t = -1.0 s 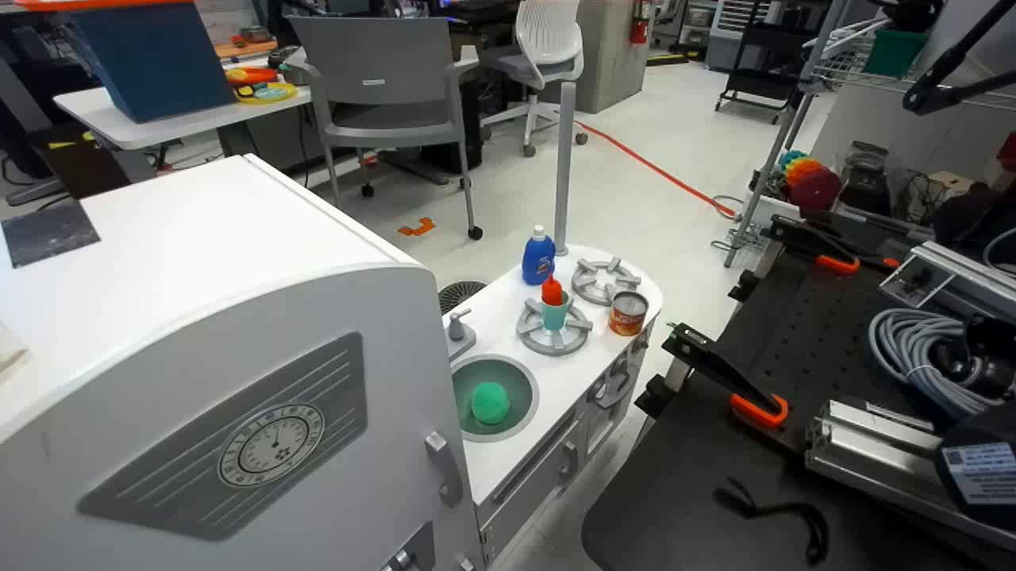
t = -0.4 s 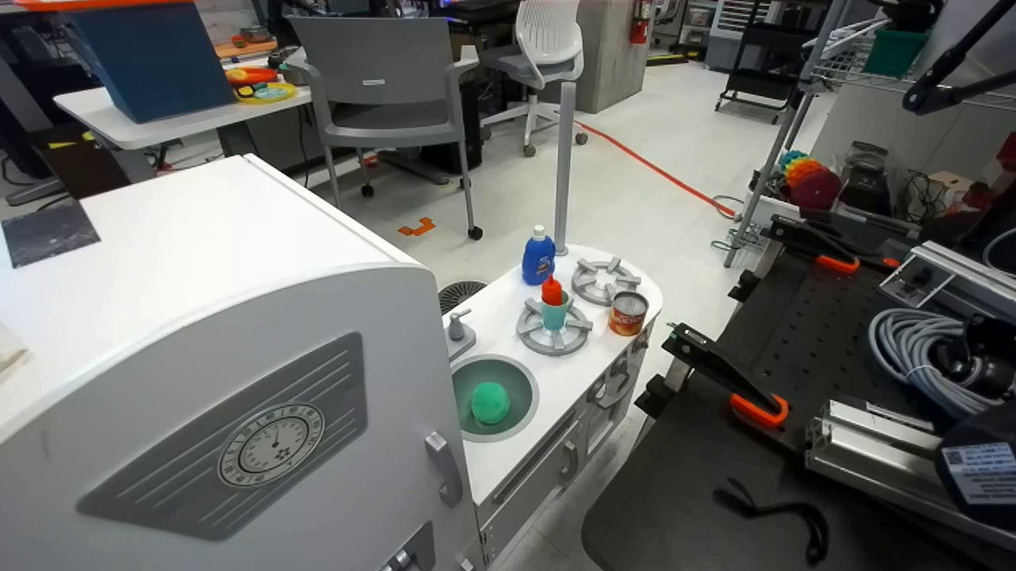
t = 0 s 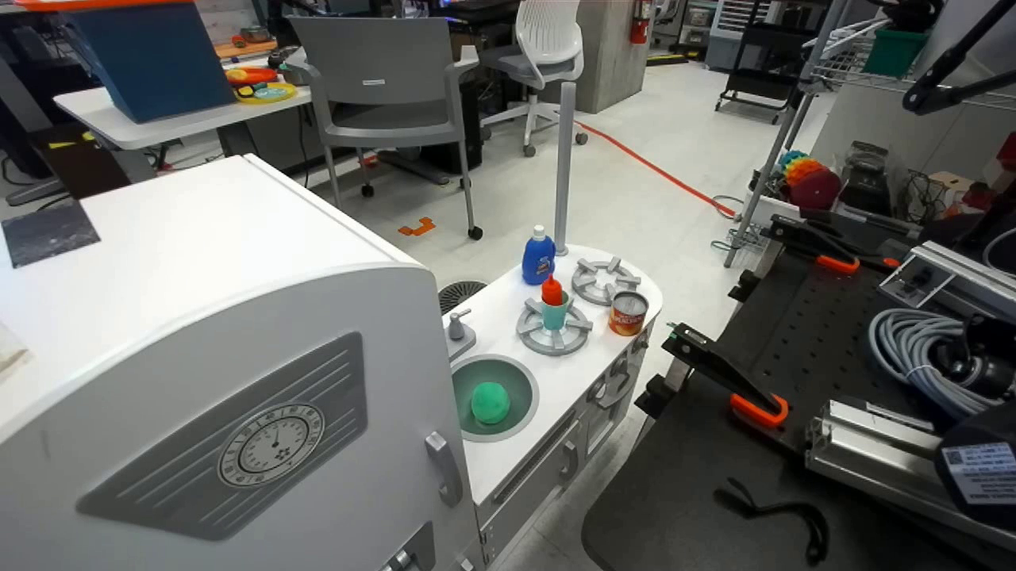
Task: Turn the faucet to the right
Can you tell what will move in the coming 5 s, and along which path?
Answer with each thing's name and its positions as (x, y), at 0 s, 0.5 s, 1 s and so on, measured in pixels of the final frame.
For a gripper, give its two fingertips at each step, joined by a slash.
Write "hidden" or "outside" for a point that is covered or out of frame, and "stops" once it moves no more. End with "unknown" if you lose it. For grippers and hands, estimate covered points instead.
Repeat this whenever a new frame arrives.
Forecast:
gripper: outside outside outside (633, 104)/(575, 124) (547, 210)/(493, 231) (501, 267)/(449, 292) (489, 299)/(440, 329) (468, 299)/(419, 327) (475, 305)/(427, 334) (491, 301)/(445, 328) (528, 268)/(486, 293)

